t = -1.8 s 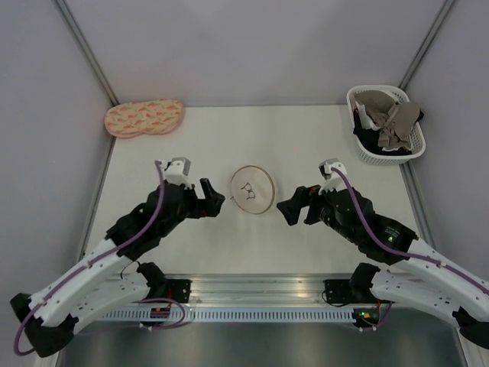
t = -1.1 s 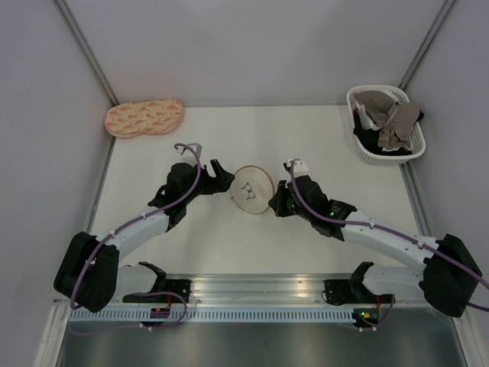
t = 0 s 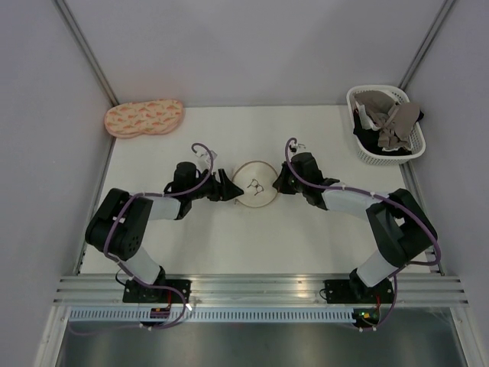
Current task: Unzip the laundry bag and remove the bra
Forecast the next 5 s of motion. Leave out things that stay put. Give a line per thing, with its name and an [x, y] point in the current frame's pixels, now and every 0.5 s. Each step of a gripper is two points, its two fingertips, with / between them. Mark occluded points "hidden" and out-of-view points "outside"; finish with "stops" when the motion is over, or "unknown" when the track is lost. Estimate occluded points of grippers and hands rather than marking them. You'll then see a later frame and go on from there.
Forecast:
round white mesh laundry bag: [254, 185] [251, 187] [244, 192] [242, 196] [244, 197] [243, 196] [242, 196] [240, 200] [239, 204] [241, 201] [244, 205]
robot's left gripper: [233, 191]/[243, 191] [241, 190]/[241, 191] [240, 202]/[240, 202] [237, 206]/[237, 206] [240, 201]/[240, 201] [240, 202]/[240, 201] [240, 202]/[240, 201] [234, 208]/[234, 208] [225, 212]/[225, 212] [218, 200]/[229, 195] [221, 190]/[234, 183]
robot's right gripper: [274, 185]/[274, 185] [272, 187]/[272, 187] [252, 207]/[264, 201] [249, 225]/[258, 220] [243, 225]/[252, 221] [237, 215]/[248, 211] [246, 210]/[246, 210] [253, 215]/[253, 215] [272, 218]/[272, 218] [278, 218]/[278, 218] [260, 229]/[260, 229]

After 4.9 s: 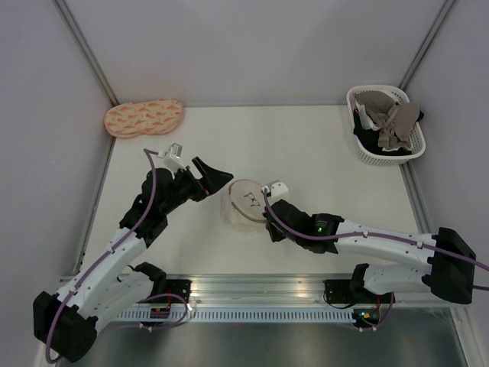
round white mesh laundry bag: [245, 205] [238, 206] [236, 205] [233, 204] [243, 194] [245, 189] [245, 194] [251, 203] [256, 208] [251, 206] [260, 186]
robot's left gripper: [217, 183]/[232, 176] [221, 231]/[234, 218] [233, 216]/[233, 216] [227, 212]/[227, 212] [248, 194]/[248, 194] [228, 193]/[247, 187] [220, 220]/[233, 206] [235, 215]/[241, 206] [238, 210]/[238, 210] [232, 203]/[232, 203] [238, 180]/[254, 176]
robot's right gripper: [268, 226]/[268, 226] [236, 237]/[236, 237] [231, 236]/[231, 236] [253, 233]/[253, 233] [277, 203]/[277, 203] [273, 204]/[273, 204] [236, 215]/[236, 215] [235, 219]/[235, 219] [238, 226]/[238, 226] [263, 235]/[263, 235] [284, 210]/[284, 210]

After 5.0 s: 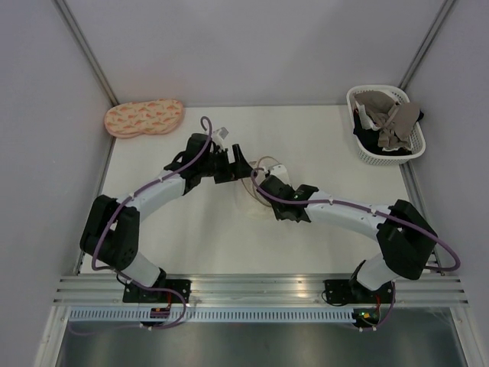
round white mesh laundry bag: [261, 186] [252, 194] [245, 200] [244, 200] [242, 200] [248, 200] [254, 200] [254, 200] [252, 199] [251, 203] [253, 208]
robot's left gripper: [238, 178]/[255, 174] [207, 196]/[225, 186] [220, 207]/[233, 193] [232, 199]/[232, 199] [226, 203]/[235, 195] [208, 200]/[222, 188] [213, 187]/[232, 177] [223, 184]/[239, 182] [223, 185]/[223, 185] [228, 203]/[228, 203] [235, 205]/[235, 205]
robot's right gripper: [284, 210]/[284, 210] [257, 214]/[257, 214] [236, 223]/[236, 223] [238, 225]/[238, 225] [259, 221]/[259, 221] [282, 212]/[282, 212] [287, 211]/[287, 211] [286, 212]/[286, 212] [286, 211]/[286, 211] [256, 229]/[273, 217] [245, 211]/[262, 198]

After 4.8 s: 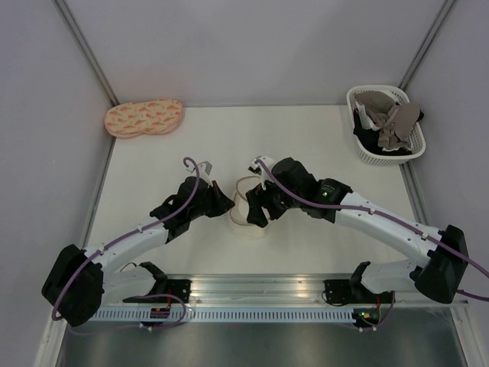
round white mesh laundry bag: [252, 206] [254, 210] [257, 212] [262, 215] [265, 216] [266, 218] [266, 218] [262, 212] [257, 213] [258, 202] [257, 200]
white bra: [249, 212] [251, 213] [251, 213] [251, 214] [251, 215] [252, 216] [252, 216] [255, 203] [251, 201] [238, 181] [273, 111]
robot's left gripper: [234, 203]/[234, 203] [235, 205]/[235, 205] [233, 205]/[233, 205] [230, 209]/[230, 209] [226, 221]/[226, 221] stops
robot's right gripper: [248, 219]/[263, 206] [249, 210]/[261, 200] [275, 187]/[275, 187] [273, 204]/[291, 206] [251, 206]/[266, 204] [245, 215]/[245, 215] [246, 208]/[246, 208] [261, 189]/[261, 189] [256, 181]/[256, 181] [246, 158]/[246, 158] [288, 89]/[288, 89]

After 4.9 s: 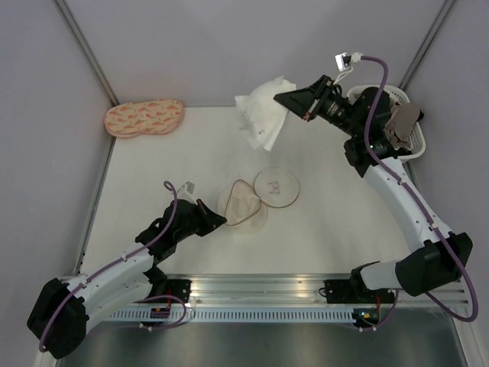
round white mesh laundry bag: [258, 200] [255, 204] [252, 207] [251, 208] [251, 208] [251, 208] [249, 207] stops
white bra: [264, 112] [346, 101] [387, 100] [392, 104] stops
robot's left gripper: [225, 219]/[225, 219] [220, 223]/[220, 223] [215, 229]/[215, 229] [213, 227]/[213, 227] [212, 225]/[212, 225] [214, 226]/[214, 226] stops
robot's right gripper: [277, 96]/[277, 96] [361, 70]/[361, 70] [409, 60]/[409, 60] [398, 63]/[405, 77] [404, 39]/[415, 54] [298, 139]/[314, 143] [289, 205]/[294, 205] [286, 211]/[297, 213] [278, 205]/[288, 207] [280, 201]/[289, 203] [284, 199]/[284, 199]

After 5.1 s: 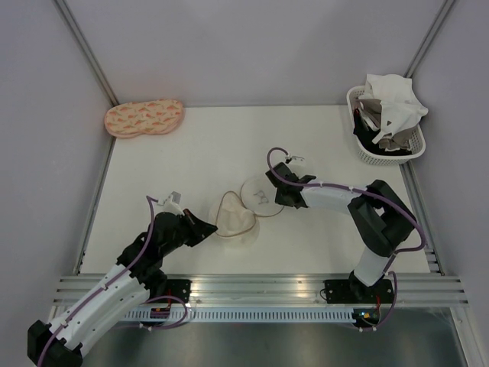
round white mesh laundry bag: [246, 209] [237, 219] [229, 222] [226, 221] [227, 223] [227, 224] [226, 223] [180, 202] [127, 179] [121, 166] [119, 163]
robot's left gripper: [216, 227]/[216, 227] [217, 228]/[217, 228] [215, 220]/[215, 220] [191, 219]/[201, 206] [189, 220]/[199, 206] [206, 224]/[224, 216] [219, 227]/[219, 227] [180, 186]/[180, 186] [123, 177]/[123, 177] [112, 152]/[112, 150] [119, 146]/[118, 128]
robot's right gripper: [284, 199]/[284, 199] [264, 197]/[264, 197] [229, 220]/[229, 220] [225, 219]/[225, 219] [201, 257]/[211, 236] [225, 220]/[243, 203] [248, 209]/[262, 200] [256, 210]/[270, 201] [259, 213]/[271, 205] [259, 216]/[270, 208] [251, 220]/[274, 204]

